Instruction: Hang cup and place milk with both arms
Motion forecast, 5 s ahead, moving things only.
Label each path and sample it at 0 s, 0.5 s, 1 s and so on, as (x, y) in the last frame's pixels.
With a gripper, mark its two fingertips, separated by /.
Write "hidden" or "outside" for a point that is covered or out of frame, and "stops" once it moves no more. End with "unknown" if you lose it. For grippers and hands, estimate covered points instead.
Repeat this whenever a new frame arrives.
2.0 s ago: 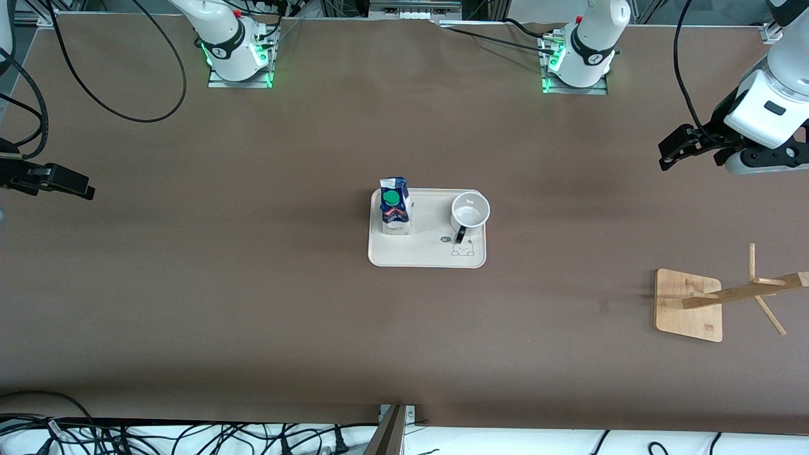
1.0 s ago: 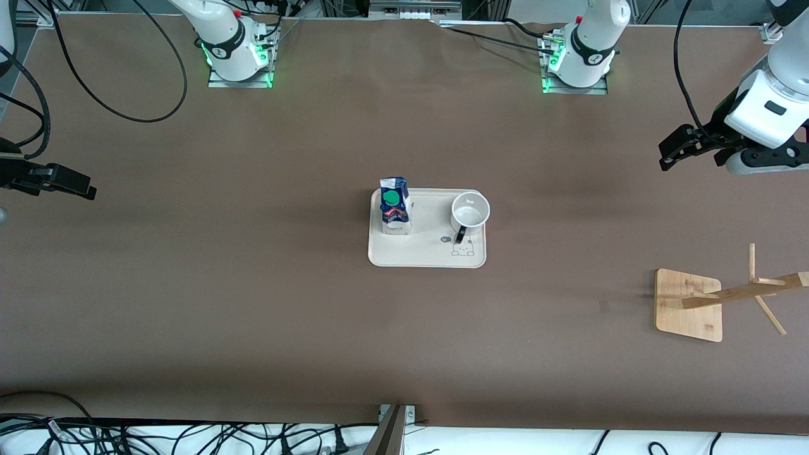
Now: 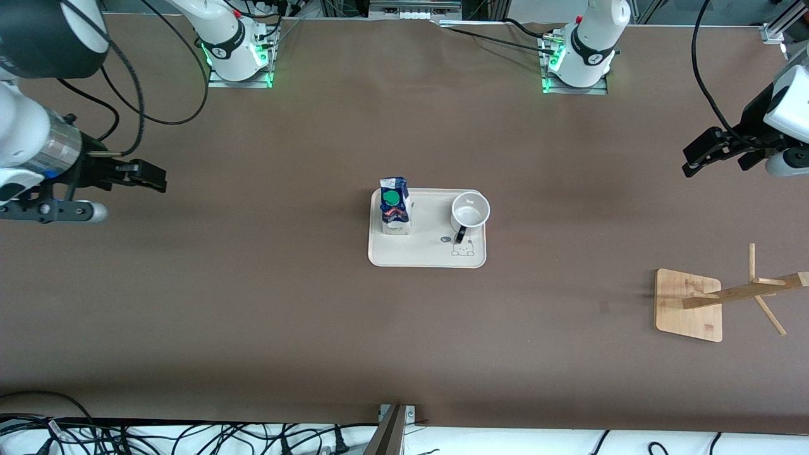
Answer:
robot's right gripper: (113, 186)/(163, 188) (162, 194)/(207, 194) (186, 206)/(228, 206) (231, 202)/(274, 206) (293, 194)/(335, 200) (323, 196)/(363, 200) (342, 197)/(380, 202) (365, 193)/(403, 196) (370, 198)/(408, 201) (371, 207)/(408, 211) (377, 211)/(414, 215)

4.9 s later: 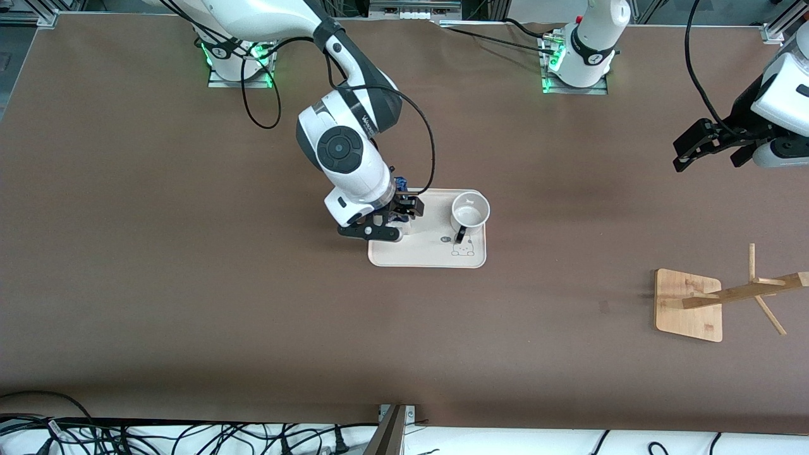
blue and white milk carton: (394, 206) (394, 206) (394, 206) (394, 206) (395, 206) (394, 199) (359, 185) (283, 184) (231, 189) (191, 194) (172, 202)
robot's left gripper: (678, 167)/(731, 163) (678, 167)/(731, 163) (678, 167)/(731, 163) (678, 167)/(731, 163) (677, 167)/(730, 164) (650, 180)/(700, 178) (570, 206)/(613, 206) (492, 217)/(529, 220) (440, 199)/(475, 206) (427, 194)/(459, 203) (434, 199)/(461, 206)
robot's right gripper: (375, 212)/(411, 216) (380, 209)/(417, 212) (388, 210)/(407, 211) (390, 210)/(406, 211) (394, 207)/(409, 208) (392, 196)/(407, 197) (354, 179)/(371, 180) (263, 180)/(281, 181) (203, 188)/(221, 187) (139, 200)/(156, 199) (162, 207)/(177, 207)

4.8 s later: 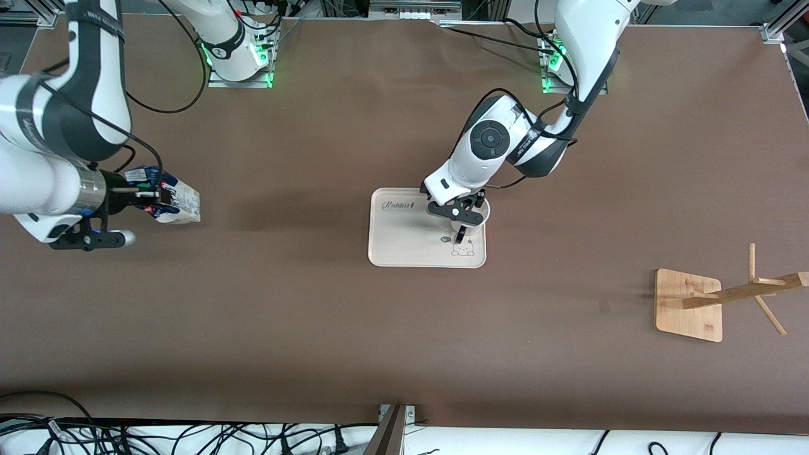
blue and white milk carton: (167, 197) (180, 209) (194, 221) (199, 226) stops
white smiley mug with black handle: (469, 214) (481, 221) (492, 229) (570, 238) (671, 246) (713, 252) (731, 259) (739, 265) (741, 279) (742, 289) (742, 290)
robot's left gripper: (430, 196)/(462, 204) (448, 206)/(459, 209) (458, 215)/(459, 215) (559, 235)/(561, 235) (658, 241)/(660, 241) (695, 247)/(697, 247) (717, 250)/(720, 250) (725, 257)/(727, 257) (712, 261)/(735, 260) (678, 238)/(728, 239) (672, 169)/(727, 170)
robot's right gripper: (149, 201)/(165, 200) (173, 218)/(187, 218) (185, 227)/(199, 228) (177, 227)/(204, 228) (148, 218)/(184, 217) (77, 189)/(122, 185) (24, 185)/(81, 184) (38, 186)/(96, 182) (12, 196)/(65, 196) (7, 172)/(61, 176) (13, 174)/(65, 175)

